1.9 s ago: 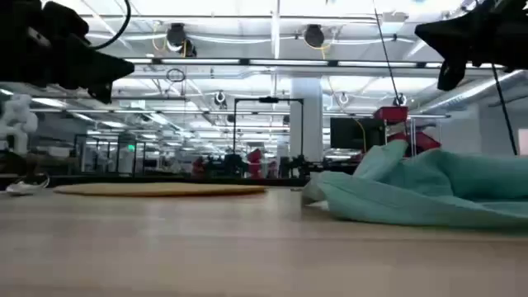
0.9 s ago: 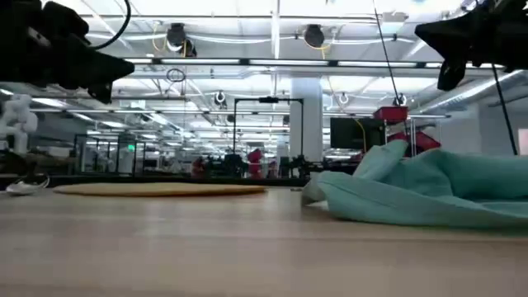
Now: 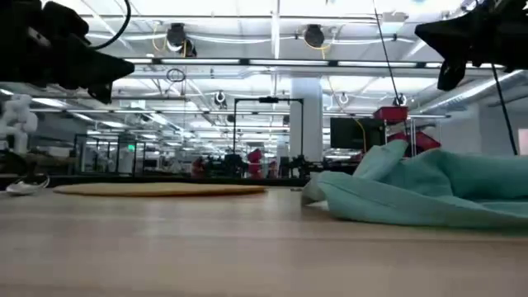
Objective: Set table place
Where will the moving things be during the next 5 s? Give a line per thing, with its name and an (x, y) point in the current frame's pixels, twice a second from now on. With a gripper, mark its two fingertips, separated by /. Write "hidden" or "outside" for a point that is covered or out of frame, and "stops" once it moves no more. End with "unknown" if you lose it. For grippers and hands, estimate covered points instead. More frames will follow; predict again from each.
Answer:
left gripper: (134, 67)/(132, 69) (135, 66)/(132, 69) (135, 66)/(133, 69) outside outside outside outside outside (177, 37)/(169, 44) (174, 104)/(167, 107) (171, 171)/(166, 169)
right gripper: (415, 29)/(417, 33) (415, 29)/(417, 33) (415, 29)/(417, 33) outside outside outside outside outside (320, 35)/(326, 44) (308, 57)/(315, 65) (297, 79)/(304, 87)

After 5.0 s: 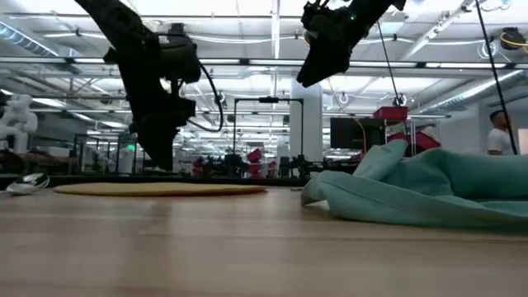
round woven yellow placemat: (160, 189) (160, 189) (160, 189) (160, 189) (163, 187) (176, 180) (183, 178) (172, 215) (217, 233) (232, 233) (233, 235)
teal cloth napkin: (429, 190) (429, 190) (429, 190) (429, 190) (429, 190) (429, 190) (432, 189) (449, 184) (464, 175) (464, 169) (460, 167)
left gripper: (171, 171)/(166, 169) (168, 184)/(163, 184) (170, 178)/(163, 183) (170, 189)/(161, 196) (171, 191)/(165, 196) (183, 171)/(178, 176) (189, 163)/(182, 169) (230, 229)/(223, 237) (441, 227)/(447, 237) (421, 212)/(428, 222) (402, 216)/(438, 194)
right gripper: (297, 79)/(304, 87) (299, 82)/(307, 89) (298, 81)/(306, 88) (298, 81)/(306, 88) (298, 81)/(306, 88) (306, 60)/(313, 68) (318, 31)/(324, 41) (325, 23)/(331, 35) outside outside outside

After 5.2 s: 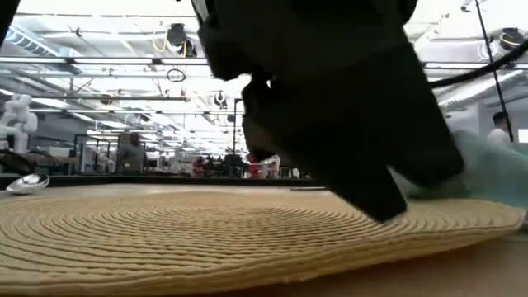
floral plate with dark underside: hidden (398, 186) (398, 186) (398, 186) (398, 186) (398, 186) (398, 186) (384, 182) (370, 177) (353, 164) (342, 145)
left gripper: (394, 219)/(446, 181) (271, 78)/(266, 83) (191, 73)/(181, 79) (230, 80)/(222, 89) (270, 86)/(263, 99) (281, 99)/(275, 111) (284, 95)/(278, 107) (285, 95)/(278, 108) (286, 95)/(279, 108) (286, 97)/(279, 110) (287, 102)/(280, 116)
right gripper: outside (365, 64)/(370, 72) (404, 111)/(412, 114) (415, 131)/(425, 133) (426, 151)/(437, 153) (437, 168)/(449, 173) (441, 172)/(450, 181) (425, 165)/(434, 175) (409, 158)/(417, 169) (390, 146)/(398, 157) (377, 132)/(385, 142)

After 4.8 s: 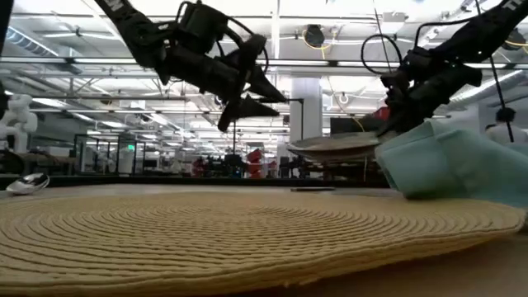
round woven yellow placemat: (233, 236) (233, 236) (233, 236) (233, 236) (233, 236) (233, 236) (233, 236) (235, 236) (241, 234) (246, 232) (246, 232)
floral plate with dark underside: (342, 148) (343, 141) (345, 134) (345, 124) (345, 115) (327, 122) (251, 148) (193, 180) (218, 189) (244, 201) (244, 201)
left gripper: (286, 101)/(280, 114) (288, 105)/(281, 118) (290, 109)/(281, 123) (291, 111)/(284, 124) (289, 113)/(285, 124) (256, 121)/(248, 130) (168, 122)/(161, 134) (109, 140)/(107, 151) (106, 162)/(107, 173) (112, 151)/(114, 163) (150, 90)/(148, 105)
right gripper: (377, 134)/(385, 144) (377, 127)/(385, 137) (376, 120)/(385, 130) (374, 112)/(384, 122) (370, 103)/(380, 113) (362, 102)/(372, 114) (334, 117)/(345, 127) (313, 138)/(326, 147) (318, 163)/(333, 171) (344, 165)/(360, 171) (380, 130)/(390, 133)

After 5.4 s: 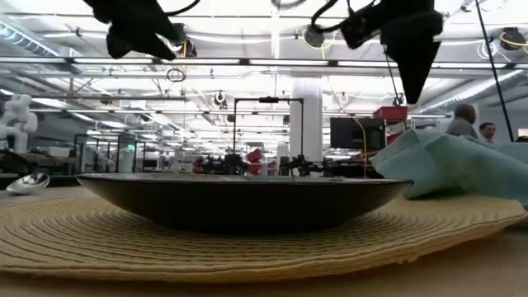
teal cloth napkin: (454, 168) (454, 168) (454, 168) (454, 168) (454, 169) (428, 159) (389, 148) (338, 151) (340, 154) (337, 151) (333, 146)
left gripper: (181, 41)/(175, 58) (211, 72)/(205, 83) (219, 101)/(208, 108) (228, 116)/(220, 119) (229, 118)/(222, 121) (231, 119)/(225, 123) (236, 117)/(231, 120) (259, 87)/(254, 92) (298, 65)/(288, 77) (306, 70)/(294, 88) (305, 75)/(292, 95)
right gripper: (409, 103)/(414, 103) (457, 136)/(465, 136) (392, 131)/(405, 137) (383, 143)/(402, 145) (395, 155)/(407, 151) (359, 97)/(367, 95) (324, 41)/(329, 40) (343, 59)/(347, 57) (349, 69)/(354, 68) (337, 61)/(342, 62) (327, 50)/(332, 51)

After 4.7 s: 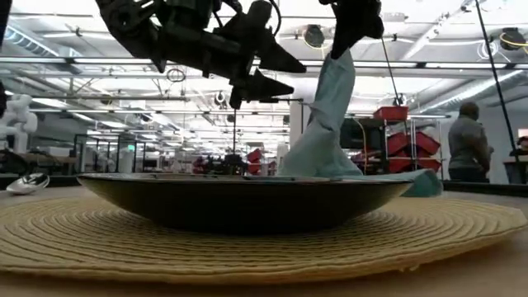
teal cloth napkin: (335, 149) (331, 144) (330, 142) (329, 141) (320, 141) (294, 143) (231, 151) (235, 154) (244, 154) (246, 156) (246, 158)
left gripper: (306, 70)/(294, 91) (304, 78)/(291, 98) (302, 82)/(293, 97) (301, 84)/(297, 90) (277, 68)/(274, 72) (225, 51)/(221, 55) (124, 73)/(119, 77) (145, 81)/(141, 85) (181, 71)/(177, 75) (182, 80)/(178, 84) (179, 83)/(175, 87)
right gripper: (332, 58)/(337, 59) (324, 45)/(329, 46) (320, 39)/(325, 41) (318, 38)/(323, 39) (324, 42)/(330, 46) (329, 58)/(337, 64) (314, 105)/(323, 111) (343, 152)/(355, 154) (358, 166)/(367, 167) (328, 169)/(337, 171) (271, 134)/(278, 141)

